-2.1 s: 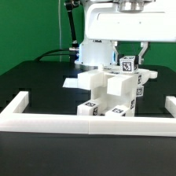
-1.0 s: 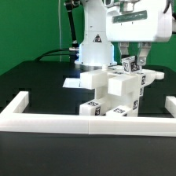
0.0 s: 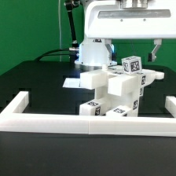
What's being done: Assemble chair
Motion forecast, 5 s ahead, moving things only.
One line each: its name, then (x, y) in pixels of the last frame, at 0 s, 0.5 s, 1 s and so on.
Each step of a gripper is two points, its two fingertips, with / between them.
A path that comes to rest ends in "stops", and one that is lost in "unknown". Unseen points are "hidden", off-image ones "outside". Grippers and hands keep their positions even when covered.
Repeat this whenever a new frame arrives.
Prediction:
white chair assembly: (120, 91) (120, 91) (120, 91) (120, 91) (122, 91) (124, 91) stops
gripper: (117, 60)/(147, 61) (117, 60)/(147, 61) (123, 61)/(139, 61) (125, 61)/(138, 61) (124, 61)/(138, 61) (124, 61)/(135, 61) (119, 60)/(142, 61) (117, 59)/(149, 60) (118, 59)/(147, 61) (118, 59)/(144, 61) (125, 60)/(137, 60)

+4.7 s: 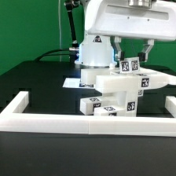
white cube nut with tags: (130, 65) (130, 65) (130, 65) (131, 66) (133, 66) stops
white chair assembly: (125, 90) (125, 90) (125, 90) (127, 90) (129, 90) stops
gripper: (121, 60)/(141, 61) (125, 60)/(137, 60) (123, 60)/(137, 61) (123, 61)/(135, 61) (124, 61)/(135, 61) (119, 60)/(147, 60) (118, 59)/(150, 60) (118, 59)/(150, 60) (120, 57)/(151, 58) (119, 58)/(150, 58) (116, 59)/(147, 59)

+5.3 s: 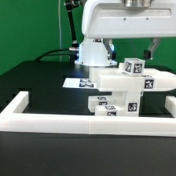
white cube nut with tags: (134, 67) (134, 67) (135, 67) (135, 67) (133, 67) (130, 66) (128, 66) stops
gripper: (115, 60)/(145, 59) (122, 65)/(151, 64) (127, 65)/(145, 64) (129, 65)/(142, 65) (126, 64)/(139, 65) (123, 64)/(135, 66) (123, 63)/(137, 66) (115, 62)/(145, 65) (113, 63)/(144, 63) (113, 63)/(141, 62) (120, 64)/(132, 63)

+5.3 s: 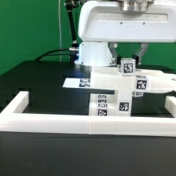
gripper: (120, 64)/(133, 64) (121, 63)/(134, 64) (121, 63)/(131, 65) (122, 63)/(131, 66) (118, 62)/(144, 66) (115, 64)/(146, 66) (112, 64)/(143, 65) (117, 65)/(135, 65) (119, 65)/(133, 65) (120, 64)/(133, 66) (122, 65)/(130, 67)

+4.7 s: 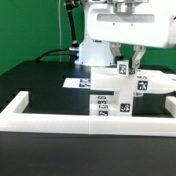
gripper: (121, 64)/(131, 67) (122, 65)/(129, 67) (118, 63)/(136, 68) (114, 64)/(143, 68) (113, 65)/(145, 66) (111, 66)/(142, 66) (120, 66)/(134, 66) (120, 66)/(133, 67) (121, 65)/(131, 67) (125, 65)/(131, 68) (121, 64)/(141, 69)

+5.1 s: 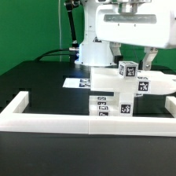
gripper: (120, 64)/(143, 69) (119, 66)/(149, 69) (115, 67)/(147, 68) (116, 67)/(141, 68) (121, 67)/(135, 68) (122, 67)/(135, 68) (124, 66)/(133, 69) (123, 66)/(136, 70) (117, 66)/(144, 69) (114, 67)/(146, 69) (113, 67)/(145, 68)

